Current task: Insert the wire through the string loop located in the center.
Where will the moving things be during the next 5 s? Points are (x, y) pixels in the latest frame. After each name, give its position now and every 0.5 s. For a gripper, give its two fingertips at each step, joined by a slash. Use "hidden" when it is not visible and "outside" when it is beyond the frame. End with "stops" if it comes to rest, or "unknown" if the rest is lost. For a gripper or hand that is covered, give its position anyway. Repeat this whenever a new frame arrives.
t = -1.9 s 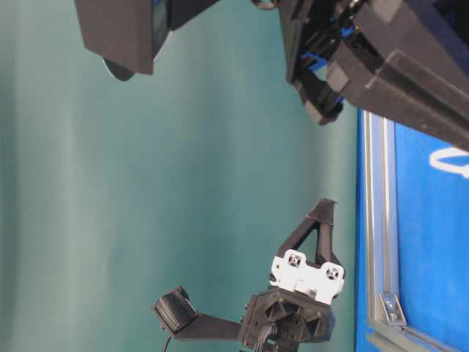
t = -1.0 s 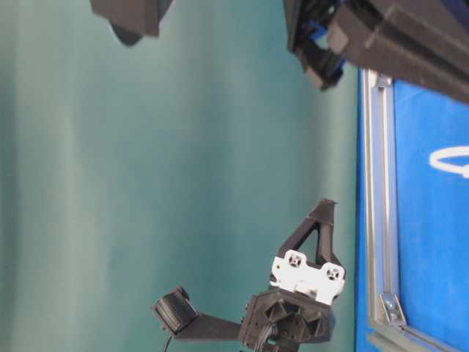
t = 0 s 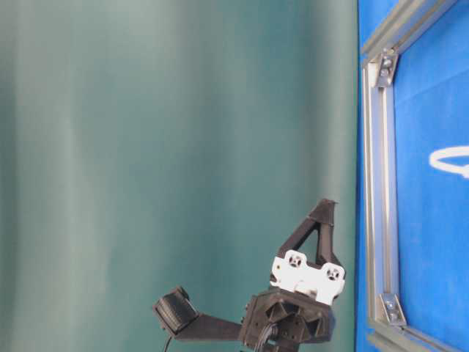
black USB cable: hidden hidden hidden (451, 94) (451, 94) (451, 94) (452, 112) (454, 161) (457, 189) stops
left gripper: (332, 201)/(330, 200) (332, 201)/(330, 200) (333, 201)/(331, 201) (333, 202)/(331, 201) (333, 202)/(331, 201) (333, 202)/(331, 201) (333, 202)/(331, 201) (333, 202)/(331, 201) (334, 202)/(332, 201) (341, 203)/(339, 203) (366, 208)/(363, 207)
right gripper: outside outside outside (449, 40)/(441, 46) (449, 40)/(441, 46) (449, 40)/(441, 46) (451, 61)/(443, 67) (456, 117)/(448, 122) (460, 152)/(451, 155) stops

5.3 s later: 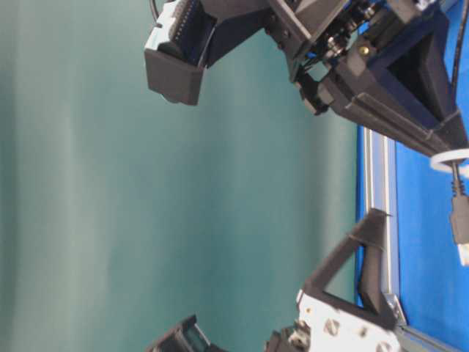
black USB cable: (457, 189) (457, 189) (457, 189) (457, 189) (457, 189) (457, 189) (457, 189) (460, 189) (463, 188) (465, 195) (462, 226)
left gripper: (382, 211)/(378, 210) (409, 219)/(405, 217) (433, 227)/(425, 223) (456, 228)/(421, 216) (467, 237)/(453, 214) (468, 236)/(459, 213) (468, 236)/(459, 213) (468, 227)/(461, 210) (468, 216)/(464, 207) (468, 208)/(466, 205) outside
right gripper: (460, 152)/(451, 155) (460, 152)/(451, 155) (460, 152)/(451, 155) (460, 152)/(451, 155) (460, 152)/(451, 155) (460, 152)/(451, 155) (460, 152)/(451, 155) (463, 150)/(449, 156) (466, 148)/(446, 156) (468, 146)/(443, 156) (468, 141)/(442, 156)

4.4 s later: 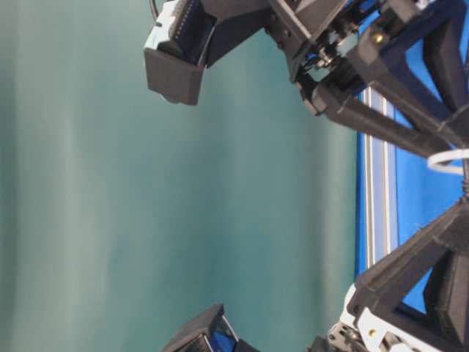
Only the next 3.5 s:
black USB cable: (466, 188) (463, 219) (459, 250) (456, 280) hidden hidden hidden hidden
right gripper: (468, 147)/(443, 156) (468, 142)/(442, 156) (468, 137)/(441, 155) (468, 132)/(440, 155) (468, 132)/(440, 155) (468, 132)/(439, 156) (447, 127)/(408, 154) (397, 117)/(353, 143)

